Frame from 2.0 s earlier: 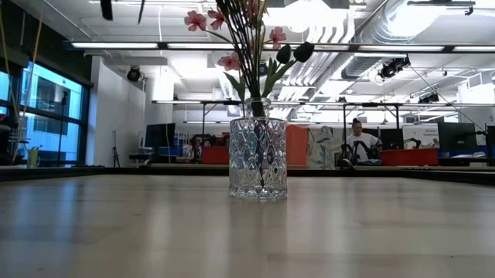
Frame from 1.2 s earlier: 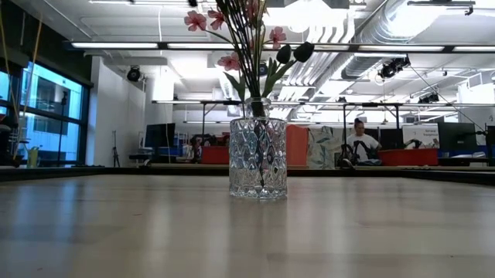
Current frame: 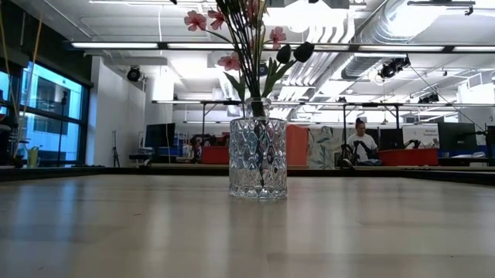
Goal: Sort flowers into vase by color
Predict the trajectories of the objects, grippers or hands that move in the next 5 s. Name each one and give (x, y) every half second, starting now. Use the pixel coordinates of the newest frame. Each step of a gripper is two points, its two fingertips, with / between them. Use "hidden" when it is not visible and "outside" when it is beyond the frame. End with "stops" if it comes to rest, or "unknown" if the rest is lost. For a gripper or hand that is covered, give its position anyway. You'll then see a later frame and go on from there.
long-stemmed artificial flower: hidden hidden hidden hidden hidden (322, 27) (277, 40) (273, 57) (270, 69) (270, 74) (267, 76)
robot's left gripper: outside outside outside outside outside (181, 9)/outside (181, 7)/outside outside outside stops
robot's right gripper: outside outside outside outside outside outside outside outside (266, 11)/(266, 11) (267, 5)/(265, 25) outside/(262, 29)

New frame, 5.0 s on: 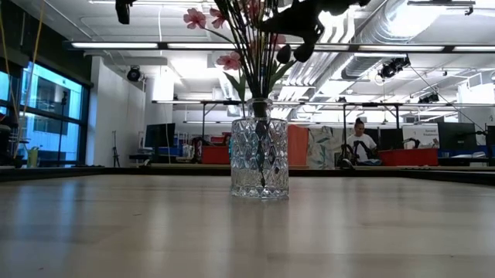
robot's left gripper: outside outside outside (157, 11)/(156, 6) (148, 33)/(148, 32) (148, 33)/(148, 33) (148, 38)/(148, 38) (141, 62)/(141, 62) (131, 74)/(131, 74) stops
robot's right gripper: outside/(262, 29) (309, 20)/(294, 45) (381, 11)/(364, 37) outside/(397, 12) (406, 16)/(406, 16) (413, 34)/(413, 34) (408, 51)/(408, 51) (407, 48)/(407, 48) (404, 56)/(404, 56) (413, 49)/(413, 49) (413, 55)/(413, 56)

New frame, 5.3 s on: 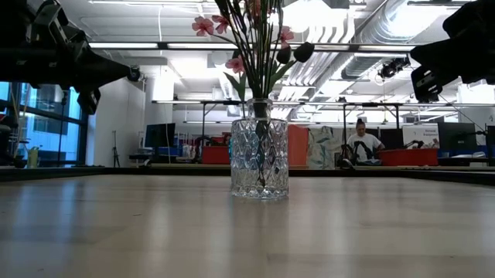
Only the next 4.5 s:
robot's left gripper: (130, 73)/(130, 73) (104, 54)/(104, 54) stops

